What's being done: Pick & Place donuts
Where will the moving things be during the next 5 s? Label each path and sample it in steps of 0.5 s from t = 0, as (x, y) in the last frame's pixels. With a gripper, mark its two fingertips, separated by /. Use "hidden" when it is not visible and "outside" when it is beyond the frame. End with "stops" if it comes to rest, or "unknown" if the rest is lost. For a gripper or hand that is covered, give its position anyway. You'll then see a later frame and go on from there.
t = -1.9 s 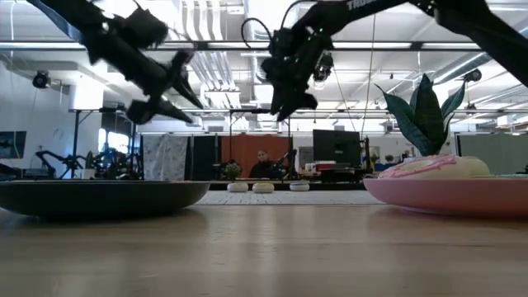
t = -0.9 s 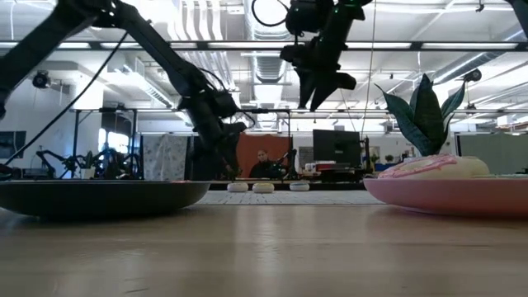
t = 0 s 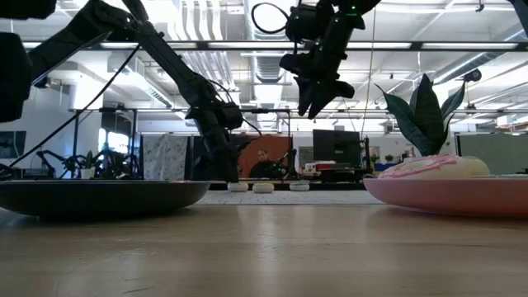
pale pink-white mini donut: (238, 187) (216, 146) (163, 151) (141, 175) hidden hidden hidden hidden hidden hidden hidden
white mini donut: (299, 186) (299, 186) (299, 186) (299, 186) (299, 186) (299, 186) (299, 186) (297, 182) (292, 171) (238, 143) (163, 129)
robot's left gripper: (234, 187)/(236, 186) (215, 151)/(215, 151) (157, 151)/(157, 151) (144, 179)/(144, 179) (137, 182)/(137, 175) (132, 156)/(130, 150) (140, 130)/(141, 125) (140, 123)/(142, 118) (139, 124)/(141, 119) (104, 135)/(107, 131) (92, 128)/(96, 124)
robot's right gripper: (301, 116)/(308, 119) (303, 118)/(309, 120) (293, 114)/(297, 117) (301, 125)/(305, 128) (295, 132)/(307, 137) (299, 166)/(311, 169) (295, 184)/(306, 186) (302, 187)/(308, 188) (294, 173)/(294, 173) (240, 144)/(240, 144) (162, 110)/(162, 110)

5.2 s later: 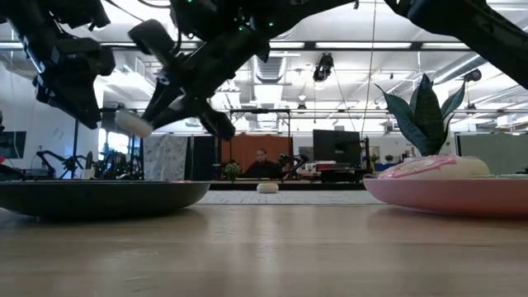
yellow mini donut: (267, 188) (267, 188) (267, 188) (267, 188) (267, 188) (267, 188) (267, 188) (267, 188) (269, 188) (257, 177) (199, 152)
robot's left gripper: (94, 126)/(97, 121) (100, 123)/(103, 118) (103, 121)/(107, 116) (116, 113)/(120, 106) (203, 128)/(206, 121) (247, 163)/(252, 159) (255, 184)/(260, 182) (259, 184)/(264, 181) (258, 192)/(264, 189) (275, 186)/(276, 185) (218, 145)/(218, 145)
robot's right gripper: (141, 124)/(141, 124) (116, 154)/(116, 154) (128, 173)/(138, 179) (173, 123)/(192, 132) (284, 88)/(300, 91) (344, 82)/(360, 86) (356, 87)/(371, 90) (358, 89)/(373, 92) stops

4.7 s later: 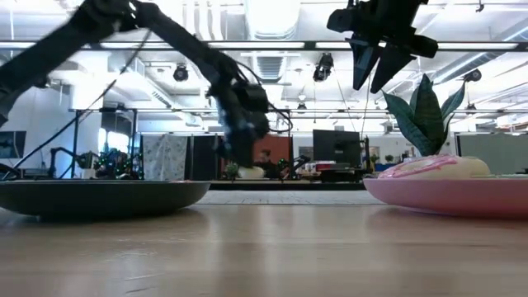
yellow mini donut: (251, 172) (165, 138) (69, 176) (75, 180) (80, 186) stops
robot's left gripper: (255, 177)/(255, 177) (174, 139)/(174, 139) (70, 174)/(70, 174) (76, 176)/(81, 168) (104, 102)/(105, 91) (127, 2)/outside (126, 5)/outside (101, 22)/(88, 4) (98, 93)/(94, 76) (100, 100)/(96, 83) (102, 99)/(98, 81)
robot's right gripper: (358, 90)/(372, 93) (343, 95)/(355, 98) (321, 106)/(330, 110) (326, 112)/(335, 116) (357, 30)/(362, 47) outside outside (401, 6)/(394, 22) (408, 68)/(402, 81) (423, 102)/(416, 113) (426, 60)/(418, 73)

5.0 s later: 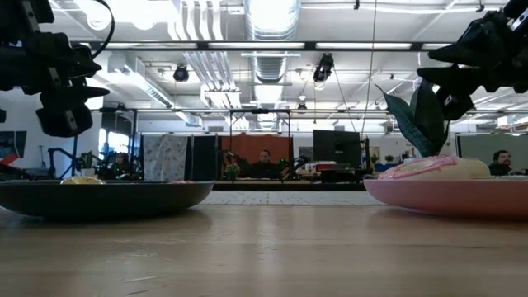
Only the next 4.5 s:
robot's left gripper: (102, 99)/(98, 81) (103, 99)/(99, 81) (110, 72)/(101, 54) (118, 68)/(105, 61) stops

